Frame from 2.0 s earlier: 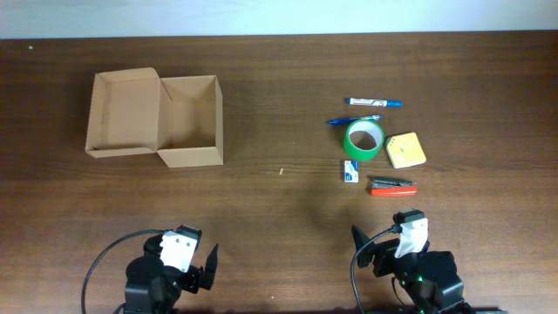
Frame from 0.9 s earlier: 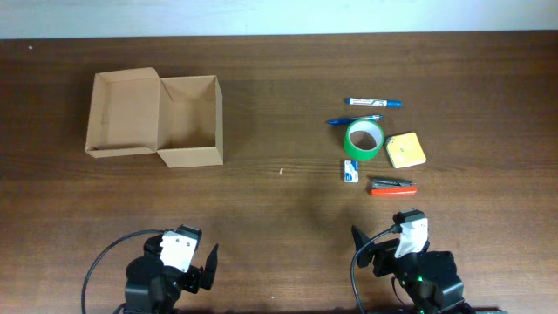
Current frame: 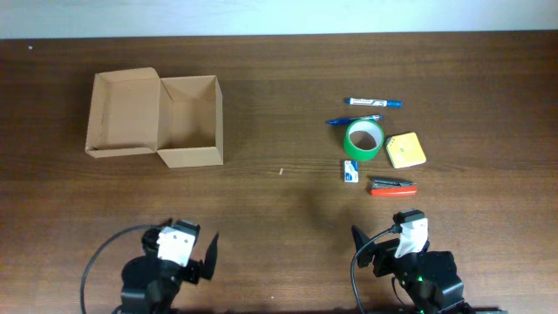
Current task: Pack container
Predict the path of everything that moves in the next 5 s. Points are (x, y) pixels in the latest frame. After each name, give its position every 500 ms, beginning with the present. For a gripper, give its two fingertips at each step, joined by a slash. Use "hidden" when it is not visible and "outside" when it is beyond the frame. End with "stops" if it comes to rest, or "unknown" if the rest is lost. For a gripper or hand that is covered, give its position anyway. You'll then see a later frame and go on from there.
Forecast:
open cardboard box: (155, 118) (155, 118) (155, 118) (155, 118) (155, 118) (155, 118) (155, 118) (155, 118) (168, 115) (197, 113) (251, 118)
robot's left gripper: (173, 220)/(216, 234) (165, 201)/(211, 209) (182, 205)/(222, 212) (159, 190)/(202, 184) (157, 124)/(203, 121) (180, 109)/(222, 110) (189, 107)/(229, 109) (212, 120)/(238, 123) (222, 123)/(222, 123) (250, 136)/(250, 136) (281, 163)/(281, 163)

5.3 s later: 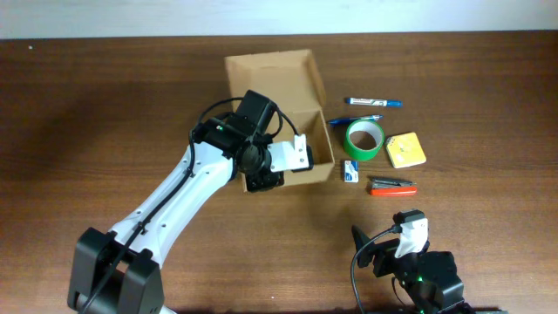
open cardboard box: (280, 120) (280, 123) (280, 128) (279, 141) stops
robot's left gripper: (282, 174)/(282, 174) (270, 169)/(270, 169) (271, 178)/(271, 178) (271, 166)/(270, 196) (267, 180)/(268, 209) (268, 171)/(273, 200) (262, 149)/(281, 174) (205, 127)/(241, 157) (170, 137)/(211, 167) stops

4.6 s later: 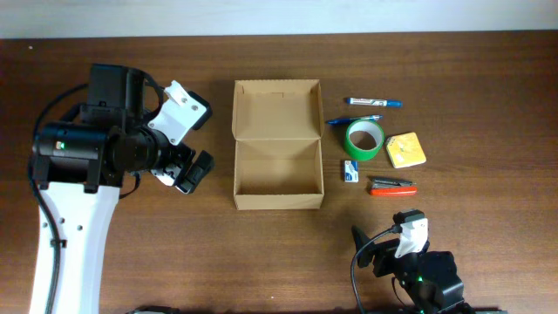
green tape roll: (364, 140) (364, 140) (364, 140) (364, 140) (364, 140) (364, 140) (363, 140) (363, 135) (367, 108) (334, 93) (282, 134)
robot's right gripper: (354, 229)/(392, 218) (354, 225)/(390, 216) (355, 219)/(383, 221) (344, 198)/(379, 203) (354, 140)/(392, 148) (364, 124)/(398, 130) (365, 135)/(387, 138) (376, 136)/(378, 136) (385, 109)/(385, 109) (353, 81)/(353, 81) (292, 125)/(292, 125)

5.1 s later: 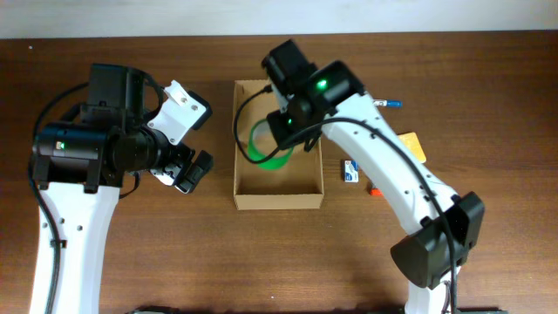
green tape roll: (271, 145) (271, 166) (262, 174) (261, 184) stops
robot's right gripper: (288, 136)/(288, 136) (287, 158)/(287, 158) (276, 173)/(276, 173) (269, 175)/(282, 170) (268, 168)/(283, 163) (333, 118)/(351, 118) (402, 106)/(426, 109) (393, 134)/(434, 132) (386, 159)/(423, 153) (386, 154)/(422, 147) (385, 153)/(420, 146)

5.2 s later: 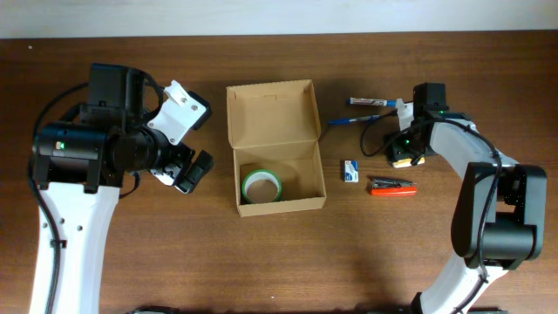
yellow sticky note pad: (406, 150) (407, 153) (408, 158) (408, 158) (408, 158) (408, 158) (408, 158) (408, 158) (409, 158) (411, 147) (407, 139)
robot's right gripper: (389, 152)/(416, 147) (391, 154)/(416, 151) (391, 132)/(430, 128) (388, 137)/(426, 132) (395, 149)/(433, 146) (392, 152)/(430, 154) (390, 156)/(427, 159) (390, 160)/(424, 163) (393, 161)/(421, 164) (397, 147)/(423, 149) (394, 142)/(418, 144)

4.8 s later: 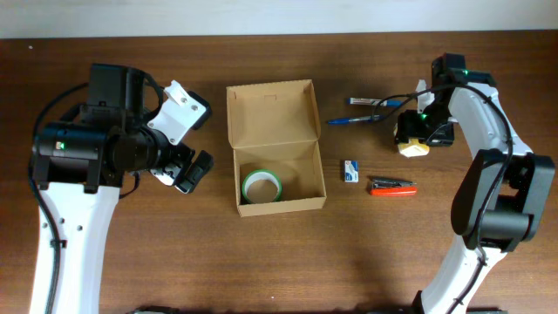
open cardboard box: (276, 147) (276, 147) (276, 147) (276, 147) (276, 147) (276, 147) (276, 147) (288, 147) stops
yellow sticky note pad: (412, 140) (400, 138) (390, 131) (370, 102) (305, 133) (293, 155) (294, 174) (307, 183) stops
robot's right gripper: (397, 142)/(423, 144) (388, 141)/(411, 142) (378, 135)/(400, 134) (355, 105)/(377, 101) (287, 137)/(307, 129) (283, 177)/(300, 172) (291, 179)/(306, 176) (292, 189)/(319, 186) (290, 188)/(319, 184) (284, 177)/(315, 175) (284, 175)/(315, 173)

